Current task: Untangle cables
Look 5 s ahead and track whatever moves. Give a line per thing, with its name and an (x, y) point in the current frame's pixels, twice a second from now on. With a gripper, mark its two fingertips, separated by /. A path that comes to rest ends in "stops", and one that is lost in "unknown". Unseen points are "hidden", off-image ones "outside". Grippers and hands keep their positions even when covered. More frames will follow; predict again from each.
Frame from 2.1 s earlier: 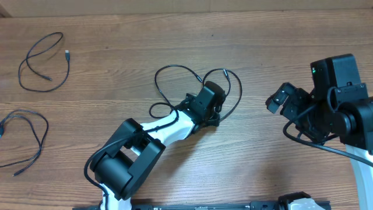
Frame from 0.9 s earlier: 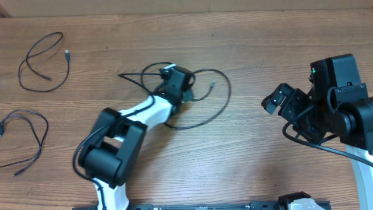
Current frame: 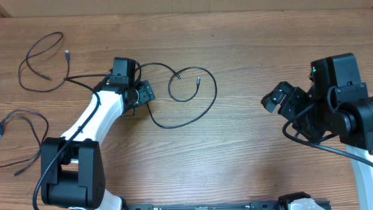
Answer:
black cable with silver plugs: (177, 94) (177, 94) (177, 94) (153, 96) (119, 103) (113, 105) (120, 107) (126, 109) stops
robot's left gripper: (129, 103)/(149, 94) (133, 103)/(147, 96) (138, 92)/(143, 89) (104, 95)/(104, 95) (14, 98)/(14, 98) (70, 79)/(70, 79) (68, 101)/(91, 86) (58, 71)/(84, 55) (53, 89)/(83, 71) (59, 110)/(89, 91) (61, 108)/(90, 88)

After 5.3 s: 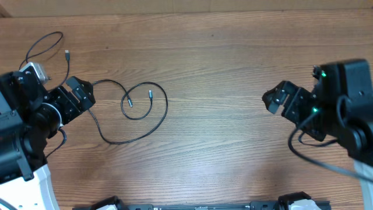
robot's left gripper: (63, 106)/(91, 86) (68, 103)/(93, 82) (76, 104)/(99, 83) (84, 109)/(105, 88) (88, 113)/(108, 93) (88, 111)/(108, 91) stops
robot's right gripper: (267, 99)/(297, 117) (284, 111)/(317, 126) (290, 119)/(323, 135) (299, 130)/(333, 144) (307, 131)/(344, 137) (301, 117)/(339, 118) (290, 110)/(324, 111) (285, 113)/(315, 117) stops

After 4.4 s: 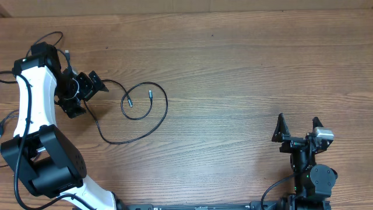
robot's left gripper: (88, 111)/(108, 91) (87, 110)/(107, 90) (106, 89)/(138, 81) (80, 127)/(121, 129) (95, 129)/(130, 132) (99, 124)/(130, 123) (98, 124)/(129, 122) (96, 124)/(127, 123) (93, 125)/(125, 122) (99, 124)/(131, 123) (99, 124)/(131, 123)

